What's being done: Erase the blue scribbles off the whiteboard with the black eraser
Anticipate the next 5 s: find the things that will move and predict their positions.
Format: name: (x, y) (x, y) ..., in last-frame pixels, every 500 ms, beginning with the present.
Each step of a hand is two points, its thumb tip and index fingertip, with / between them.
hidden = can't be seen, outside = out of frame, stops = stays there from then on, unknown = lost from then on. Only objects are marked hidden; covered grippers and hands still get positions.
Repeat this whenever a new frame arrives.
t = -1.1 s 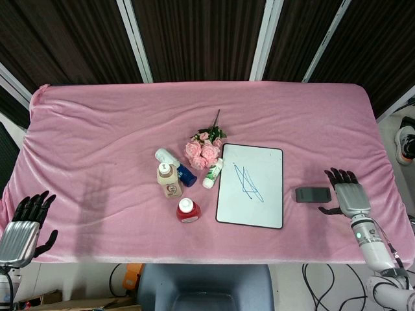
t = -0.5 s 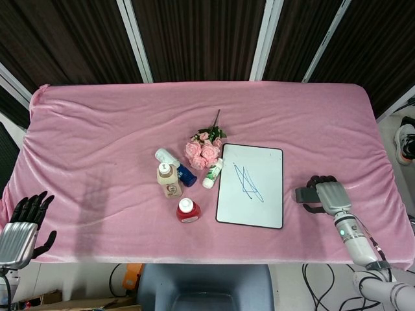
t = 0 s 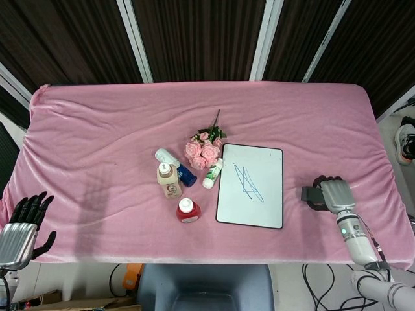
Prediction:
black eraser: (319, 195) (314, 192) (278, 184) (258, 191) (256, 191) (250, 178) (244, 165) (252, 168) (258, 198) (276, 207) (319, 194)
right robot hand: (308, 201)/(314, 185) (302, 196)/(309, 181) (266, 188)/(272, 173) (247, 196)/(252, 180) (245, 196)/(249, 180) (239, 181)/(244, 167) (233, 170)/(238, 155) (240, 172)/(245, 157) (247, 203)/(249, 187) (265, 214)/(267, 196) (307, 198)/(314, 181)

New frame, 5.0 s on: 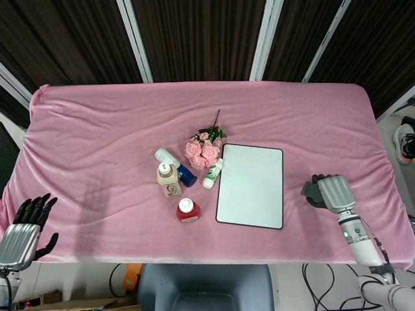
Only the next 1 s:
left robot hand: (56, 234)/(56, 198) (57, 233)/(57, 197) (50, 232)/(47, 196)
right robot hand: (307, 198)/(314, 181) (306, 202)/(305, 178) (314, 217)/(320, 180)

